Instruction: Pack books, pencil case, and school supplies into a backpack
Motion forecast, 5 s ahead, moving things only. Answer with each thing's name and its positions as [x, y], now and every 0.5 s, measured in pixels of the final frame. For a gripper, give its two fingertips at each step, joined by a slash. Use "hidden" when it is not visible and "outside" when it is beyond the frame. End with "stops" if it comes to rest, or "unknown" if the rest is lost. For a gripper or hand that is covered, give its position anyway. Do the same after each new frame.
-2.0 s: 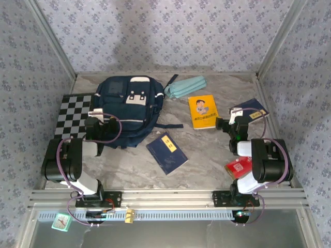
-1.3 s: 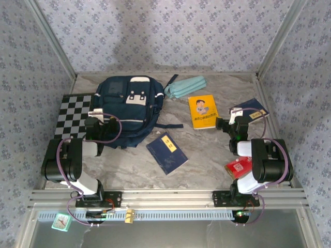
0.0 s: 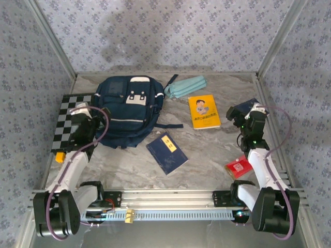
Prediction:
navy backpack: [129, 110] [129, 110] [129, 110] [129, 110] [130, 110] [134, 110] [137, 108] stops
left gripper: [105, 109]/[109, 113] [109, 114]/[114, 121] [129, 123]/[133, 130] [130, 130]/[134, 136] [130, 130]/[133, 136] [130, 129]/[133, 135] [134, 128]/[137, 135] [138, 127]/[141, 134] [151, 128]/[154, 135] [164, 129]/[167, 135] [164, 123]/[167, 129]
right gripper: [231, 107]/[227, 116] [213, 114]/[208, 122] [176, 113]/[174, 122] [158, 100]/[157, 108] [157, 101]/[156, 107] [163, 106]/[162, 112] [163, 109]/[162, 114] [163, 113]/[163, 117] [162, 111]/[163, 115] stops

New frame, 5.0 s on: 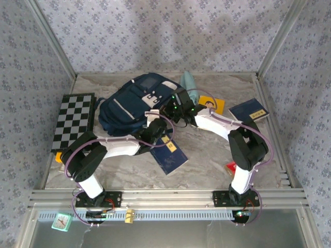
navy backpack: [138, 105] [137, 106] [136, 106] [136, 106] [136, 106] [136, 106] [137, 106] [139, 107] [142, 107] [145, 108] [140, 107]
left gripper: [164, 123]/[167, 129] [161, 124]/[162, 130] [155, 126]/[156, 132] [149, 128]/[150, 134] [147, 129]/[148, 135] [153, 130]/[153, 134] [154, 129]/[154, 134] [152, 130]/[152, 134] [148, 131]/[148, 136] stops
right gripper: [161, 109]/[163, 113] [160, 109]/[162, 113] [159, 109]/[162, 113] [159, 109]/[162, 113] [160, 109]/[164, 115] [159, 112]/[167, 122] [158, 116]/[163, 123] [157, 118]/[163, 124] [158, 118]/[166, 127] [155, 121]/[164, 131] [153, 120]/[158, 124]

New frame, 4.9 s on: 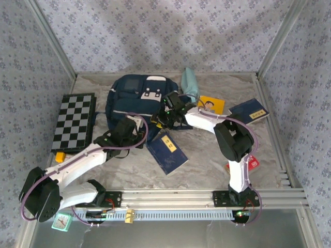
left gripper: [144, 132]/[144, 136] [151, 129]/[151, 133] [141, 134]/[141, 138] [144, 132]/[144, 136] [139, 132]/[139, 137] [134, 132]/[135, 137] [130, 132]/[131, 138] [134, 133]/[135, 139] stops
right gripper: [152, 121]/[157, 126] [160, 115]/[163, 117] [163, 111]/[166, 114] [157, 115]/[171, 122] [160, 114]/[170, 120] [163, 113]/[169, 117] [165, 112]/[168, 115] [151, 122]/[162, 129] [145, 128]/[155, 134] [144, 128]/[151, 133] [144, 126]/[147, 132]

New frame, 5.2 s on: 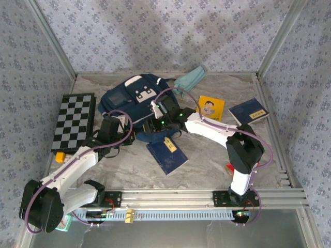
left gripper: [134, 132]/[136, 138] [134, 131]/[136, 138] [134, 131]/[135, 138] [132, 129]/[133, 135] [124, 123]/[125, 129] [113, 113]/[114, 118] [117, 109]/[119, 114] [128, 111]/[131, 118] [168, 126]/[169, 135] [184, 124]/[184, 132] [187, 123]/[187, 131]
right gripper: [143, 125]/[146, 132] [146, 123]/[142, 134] [142, 127]/[140, 137] [140, 127]/[140, 135] [141, 127]/[140, 132] [137, 125]/[137, 129] [137, 120]/[139, 125] [148, 116]/[152, 122] [205, 117]/[208, 121] [212, 120]/[225, 130] [210, 118]/[222, 128]

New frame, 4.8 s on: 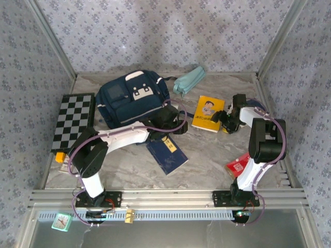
yellow book: [208, 114] [207, 113] [205, 111] [202, 108] [204, 118] [203, 128] [203, 136] [202, 135] [202, 134] [204, 133] [198, 124]
left gripper: [187, 122]/[187, 131] [187, 123]/[187, 131] [187, 123]/[187, 131] [187, 123]/[187, 131] [187, 121]/[187, 130] [192, 125]/[191, 133] [195, 128]/[194, 137] [193, 131]/[192, 138] [192, 129]/[191, 137] [189, 122]/[189, 130] [176, 116]/[177, 125]
right gripper: [212, 120]/[223, 130] [208, 115]/[219, 124] [207, 113]/[215, 121] [209, 112]/[213, 116] [210, 123]/[214, 128] [209, 133]/[215, 139] [207, 140]/[216, 148] [206, 135]/[215, 142] [208, 133]/[213, 138] [212, 130]/[216, 134] [210, 123]/[212, 127]

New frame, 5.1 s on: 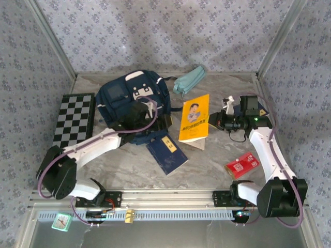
yellow book: [194, 120] [182, 121] [177, 134] [175, 141] [177, 141] [178, 142] [184, 130] [190, 118] [191, 113] [190, 113] [193, 117]
left gripper: [171, 115]/[172, 125] [165, 110]/[168, 119] [157, 116]/[161, 124] [165, 136]/[152, 152] [168, 137]/[159, 150] [170, 138]/[165, 148] [175, 129]/[171, 136] [179, 119]/[177, 124] [178, 115]/[177, 120] [177, 116]/[176, 122] [165, 113]/[164, 121]
right gripper: [208, 120]/[209, 124] [191, 110]/[193, 114] [180, 123]/[182, 127] [190, 141]/[192, 145] [189, 142]/[191, 145] [187, 143]/[189, 146] [191, 133]/[198, 141] [194, 123]/[206, 136] [198, 116]/[209, 130] [199, 119]/[207, 127] [202, 123]/[206, 127]

